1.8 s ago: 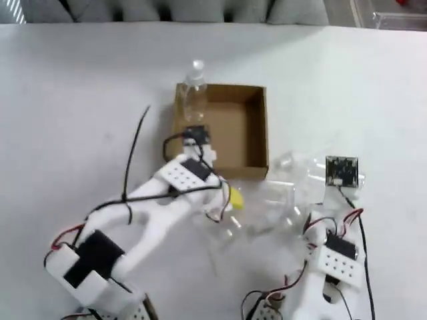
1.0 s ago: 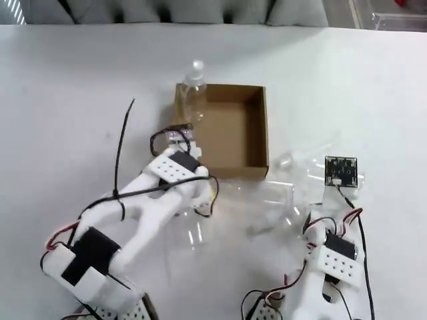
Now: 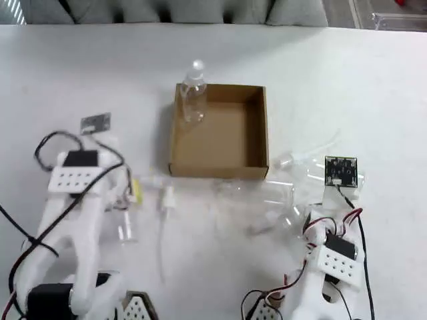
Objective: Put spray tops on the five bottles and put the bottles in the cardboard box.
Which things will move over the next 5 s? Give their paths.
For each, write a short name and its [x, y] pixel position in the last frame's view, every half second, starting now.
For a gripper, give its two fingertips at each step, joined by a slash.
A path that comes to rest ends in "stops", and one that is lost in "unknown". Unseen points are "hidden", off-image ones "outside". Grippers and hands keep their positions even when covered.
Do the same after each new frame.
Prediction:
clear plastic bottle: [121, 211] [126, 213] [130, 216] [132, 218] [133, 219] [130, 219] [111, 213] [70, 207] [38, 211] [32, 212] [25, 211]
left gripper: [109, 202]/[139, 202] [109, 202]/[146, 202] [109, 202]/[153, 201] [112, 202]/[160, 199] [115, 203]/[162, 199] [116, 203]/[155, 203] [100, 196]/[134, 196] [56, 189]/[90, 186] [23, 196]/[57, 189] [18, 198]/[50, 191] [12, 197]/[45, 191]
right gripper: [311, 212]/[324, 212] [311, 212]/[324, 212] [311, 212]/[324, 212] [311, 212]/[324, 212] [311, 212]/[324, 212] [311, 212]/[324, 212] [311, 211]/[325, 211] [294, 205]/[310, 201] [225, 201]/[245, 189] [161, 207]/[181, 192] [157, 208]/[177, 197]

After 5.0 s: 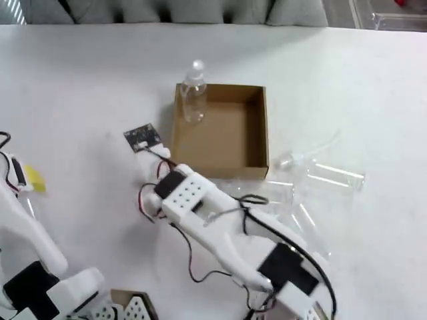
clear plastic bottle: [25, 211] [29, 208] [32, 205] [79, 181] [140, 187] [162, 181] [177, 182] [180, 183] [178, 180] stops
white spray top with tube: [162, 216] [168, 211] [173, 205] [248, 143] [319, 137] [334, 103] [273, 100] [219, 101] [216, 96] [213, 102] [200, 120]
left gripper: [12, 197]/[45, 191] [15, 194]/[47, 188] [17, 191]/[50, 185] [59, 157]/[109, 155] [126, 163]/[167, 172] [148, 159]/[191, 172] [162, 160]/[205, 174] [165, 161]/[205, 175] [162, 158]/[202, 171] stops
right gripper: [157, 208]/[177, 197] [161, 202]/[177, 193] [165, 195]/[177, 188] [235, 137]/[257, 129] [300, 131]/[336, 131] [319, 95]/[357, 96] [263, 90]/[302, 87] [209, 92]/[248, 84] [206, 87]/[241, 80] [209, 88]/[241, 81] [206, 96]/[236, 86]

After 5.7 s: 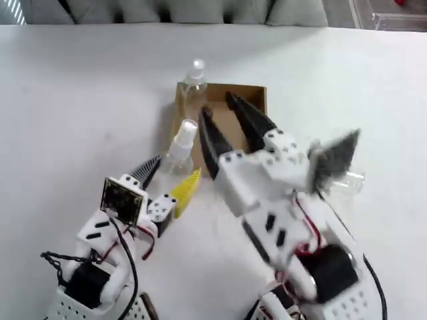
clear plastic bottle: [177, 178] [176, 179] [176, 180] [176, 180] [176, 179] [176, 179] [176, 173] [175, 158] [174, 133] [173, 108] [187, 110]
white spray top with tube: [183, 145] [177, 146] [172, 146] [174, 146] [175, 145] [175, 150] [172, 145] [169, 131] [167, 105] [164, 80] [181, 82]
left gripper: [161, 156]/[201, 168] [161, 157]/[200, 170] [161, 158]/[200, 172] [161, 157]/[200, 171] [161, 155]/[201, 170] [162, 156]/[201, 171] [160, 148]/[202, 160] [159, 133]/[201, 142] [159, 110]/[199, 117] [159, 87]/[197, 91] [174, 92]/[208, 96]
right gripper: [204, 107]/[229, 93] [193, 113]/[208, 106] [186, 118]/[192, 116] [189, 113]/[197, 111] [193, 108]/[201, 106] [176, 125]/[182, 123] [231, 128]/[238, 127] [280, 137]/[287, 136] [292, 160]/[298, 158] [304, 183]/[310, 180] [304, 183]/[310, 180]

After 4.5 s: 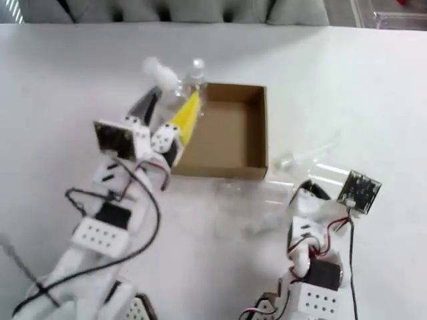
clear plastic bottle: [173, 108] [187, 110] [192, 113] [187, 112] [184, 112] [185, 113] [185, 113] [185, 117] [186, 118] stops
white spray top with tube: [164, 80] [181, 82] [188, 86] [183, 85] [180, 83] [181, 84] [181, 84] [180, 91] [182, 93] [183, 96] [184, 97]
clear bottle with spray top: [195, 93] [195, 93] [195, 91] [194, 89] [193, 86] [194, 82] [194, 82] [192, 89] stops
left gripper: [159, 87]/[197, 91] [174, 92]/[208, 96] [179, 99]/[212, 101] [175, 97]/[207, 98] [172, 95]/[204, 96] [173, 96]/[205, 97] [173, 96]/[205, 97] [172, 100]/[204, 102] [172, 101]/[209, 106] [172, 102]/[213, 111] [166, 113]/[212, 125]

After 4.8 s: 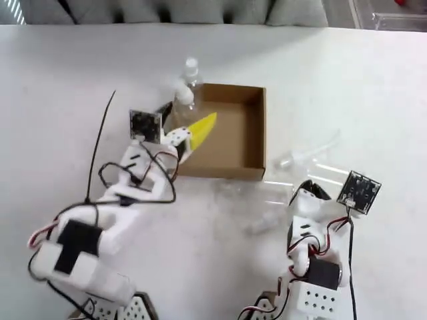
clear plastic bottle: [259, 193] [259, 193] [259, 193] [259, 193] [259, 193] [259, 193] [255, 195] [245, 194] [243, 192] [243, 191] [230, 197]
white spray top with tube: [268, 221] [268, 221] [268, 221] [268, 221] [268, 221] [268, 221] [268, 221] [269, 227] stops
left gripper: [172, 102]/[216, 113] [157, 130]/[205, 141] [134, 166]/[188, 174] [114, 200]/[163, 204] [112, 203]/[129, 205] [113, 204]/[123, 205] stops
right gripper: [305, 183]/[312, 181] [307, 183]/[313, 184] [310, 185]/[317, 187] [311, 188]/[319, 189] [302, 183]/[313, 182] [295, 179]/[311, 178] [286, 187]/[302, 185] [269, 204]/[285, 199] [263, 201]/[276, 192] [278, 193]/[291, 186] [269, 203]/[283, 197]

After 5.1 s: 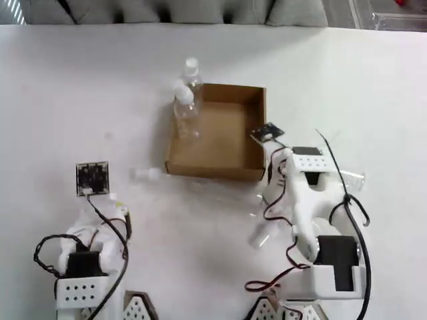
clear plastic bottle: [226, 198] [218, 196] [197, 196] [172, 207] [171, 208] [171, 208] [171, 208] [165, 211] [157, 213] [138, 215] [133, 215]
left gripper: [113, 203]/[122, 204] [113, 203]/[122, 204] [113, 203]/[122, 204] [113, 203]/[122, 204] [113, 198]/[124, 198] [120, 184]/[134, 183] [138, 189]/[167, 186] [145, 199]/[179, 195] [142, 204]/[174, 199] [124, 203]/[156, 200] [114, 202]/[158, 199]
right gripper: [266, 205]/[280, 200] [256, 210]/[269, 203] [227, 219]/[238, 209] [191, 237]/[200, 226] [203, 237]/[211, 225] [222, 223]/[231, 213] stops

